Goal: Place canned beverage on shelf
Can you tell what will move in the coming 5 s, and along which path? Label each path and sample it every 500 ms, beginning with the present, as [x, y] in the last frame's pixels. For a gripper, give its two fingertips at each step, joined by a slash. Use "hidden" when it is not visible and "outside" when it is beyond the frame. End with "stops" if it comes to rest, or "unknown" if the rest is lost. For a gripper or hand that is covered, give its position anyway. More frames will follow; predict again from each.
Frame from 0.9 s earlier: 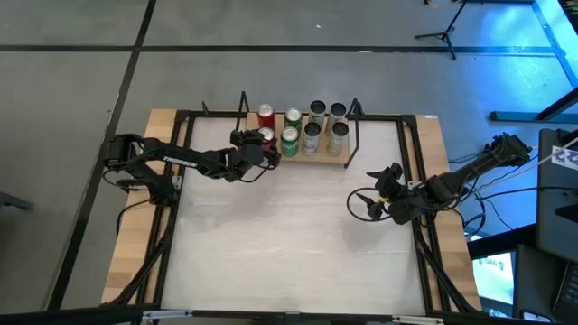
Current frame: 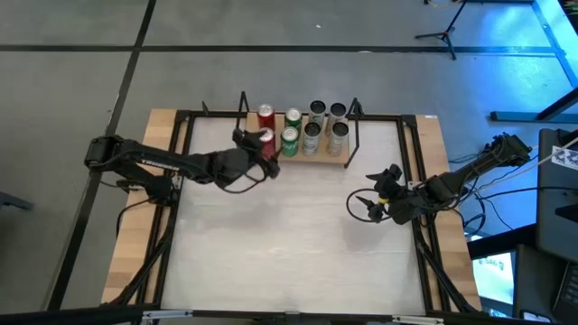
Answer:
robot's left gripper: [268, 129]/[284, 144] [285, 185]/[288, 204] [274, 195]/[274, 196] [252, 186]/[252, 187] [249, 189]/[249, 190] [243, 192]/[243, 193] [238, 184]/[238, 185] [229, 180]/[228, 181] stops
robot's right gripper: [356, 196]/[366, 177] [350, 201]/[358, 181] [359, 189]/[361, 182] [370, 186]/[370, 184] [366, 197]/[366, 197] [362, 192]/[362, 192] [361, 188]/[361, 188] [364, 186]/[364, 186] stops

